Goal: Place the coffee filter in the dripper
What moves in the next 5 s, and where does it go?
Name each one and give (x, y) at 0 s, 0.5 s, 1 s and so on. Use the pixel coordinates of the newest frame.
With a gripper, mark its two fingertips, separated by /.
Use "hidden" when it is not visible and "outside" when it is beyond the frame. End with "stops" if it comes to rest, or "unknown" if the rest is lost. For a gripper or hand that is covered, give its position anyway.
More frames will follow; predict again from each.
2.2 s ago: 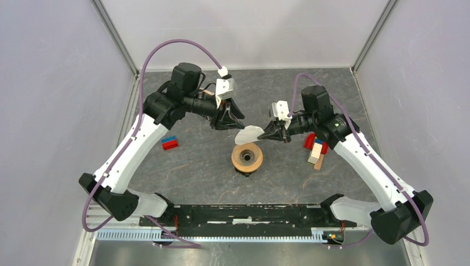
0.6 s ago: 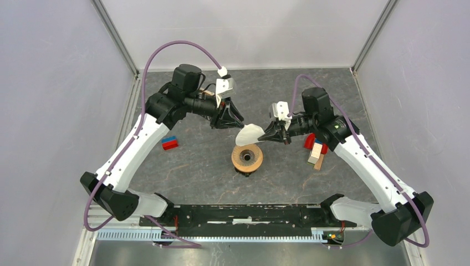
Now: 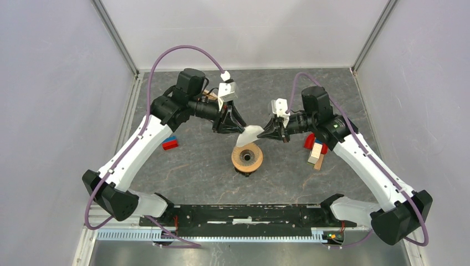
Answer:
white paper coffee filter: (249, 135) (248, 135) (248, 133) (245, 101) (243, 89) (243, 89) (243, 91) (244, 92) (247, 94) (249, 96) (252, 96)
robot's left gripper: (246, 125)/(246, 131) (248, 128)/(248, 133) (252, 131)/(252, 131) (239, 84)/(239, 84) (240, 83)/(240, 83) (241, 82)/(241, 82) (242, 84)/(242, 84) (242, 85)/(242, 85) (243, 87)/(243, 87) (245, 88)/(245, 88) (249, 88)/(249, 88)
robot's right gripper: (257, 135)/(257, 135) (257, 135)/(257, 135) (255, 132)/(255, 128) (254, 100)/(268, 82) (242, 95)/(257, 81) (242, 94)/(256, 81) (242, 94)/(255, 82) (241, 97)/(254, 86) (244, 95)/(255, 85) (248, 92)/(259, 83) (253, 89)/(263, 82)

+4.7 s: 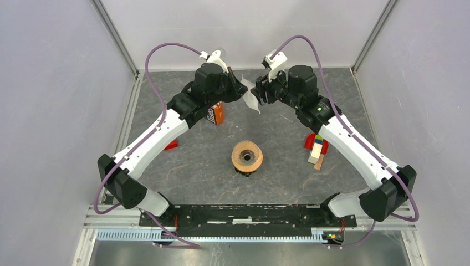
white paper coffee filter: (250, 96) (253, 97) (257, 98) (258, 99) (258, 99) (258, 97) (264, 108) (266, 112) (267, 112) (265, 111) (262, 113)
robot's left gripper: (247, 88)/(247, 88) (249, 88)/(249, 88) (253, 90)/(253, 90) (250, 91)/(255, 92) (250, 91)/(255, 91) (251, 91)/(252, 91) (246, 90)/(261, 96) (250, 86)/(264, 95) (251, 90)/(265, 98) (251, 90)/(262, 98) (252, 91)/(262, 102)
robot's right gripper: (251, 89)/(262, 81) (255, 89)/(263, 84) (260, 86)/(260, 86) (261, 89)/(261, 89) (261, 91)/(261, 91) (263, 90)/(263, 90) (263, 98)/(263, 98) (261, 100)/(261, 100) (262, 99)/(262, 99) (262, 99)/(262, 99) (260, 102)/(260, 102)

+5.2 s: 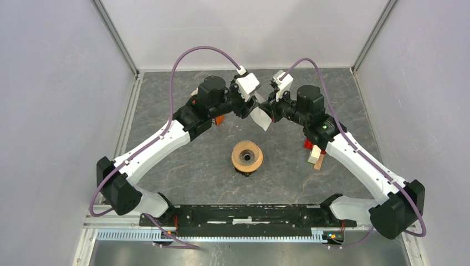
white paper coffee filter: (261, 115) (260, 118) (259, 120) (260, 119) (260, 119) (258, 119) (257, 119) (256, 121) (256, 123) (256, 120) (257, 118)
robot's left gripper: (251, 92)/(260, 103) (256, 101)/(260, 110) (254, 102)/(258, 111) (251, 95)/(257, 108) (252, 94)/(257, 109) (253, 97)/(256, 109) (253, 101)/(255, 109) (252, 94)/(256, 109) (255, 104)/(257, 115) (253, 100)/(255, 107) (254, 101)/(256, 106)

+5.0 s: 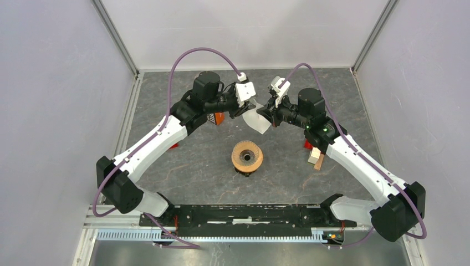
robot's right gripper: (258, 109)/(258, 109) (259, 108)/(259, 108) (261, 107)/(261, 107) (260, 108)/(260, 108) (259, 109)/(259, 109) (259, 109)/(259, 109) (259, 109)/(259, 109) (257, 112)/(269, 101) (256, 114)/(267, 104) (263, 106)/(265, 105) (258, 110)/(269, 101)

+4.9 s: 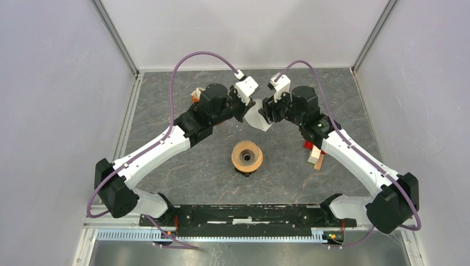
white paper coffee filter: (258, 117) (258, 119) (258, 121) (255, 119) (253, 117) (254, 111) (255, 108) (256, 108) (257, 108) stops
robot's left gripper: (255, 102)/(255, 102) (257, 106)/(257, 106) (256, 106)/(256, 106) (254, 104)/(254, 104) (250, 103)/(250, 103) (247, 97)/(247, 97) (249, 93)/(249, 93) (251, 94)/(251, 94) (253, 94)/(253, 94) stops
robot's right gripper: (259, 110)/(269, 102) (259, 109)/(266, 103) (260, 109)/(265, 104) (261, 108)/(263, 106) (258, 113)/(268, 102) (259, 117)/(271, 105) (261, 117)/(270, 112) (259, 118)/(263, 116) stops

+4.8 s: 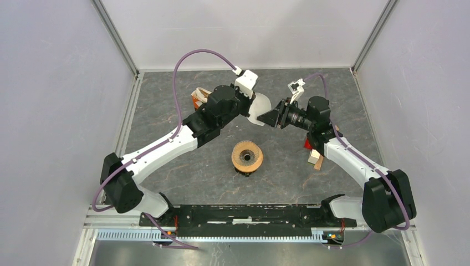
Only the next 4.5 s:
white paper coffee filter: (259, 109) (259, 108) (253, 124) (245, 145) (244, 153) stops
robot's left gripper: (255, 95)/(255, 95) (255, 95)/(255, 95) (251, 100)/(251, 100) (246, 130)/(246, 130) (246, 140)/(246, 140) (246, 143)/(246, 143) (245, 139)/(247, 142) (243, 136)/(247, 143) (240, 139)/(245, 147) (241, 139)/(246, 148)
robot's right gripper: (258, 117)/(262, 115) (259, 116)/(260, 115) (257, 118)/(268, 108) (271, 134)/(279, 112) (271, 139)/(277, 117) (263, 149)/(267, 128) stops

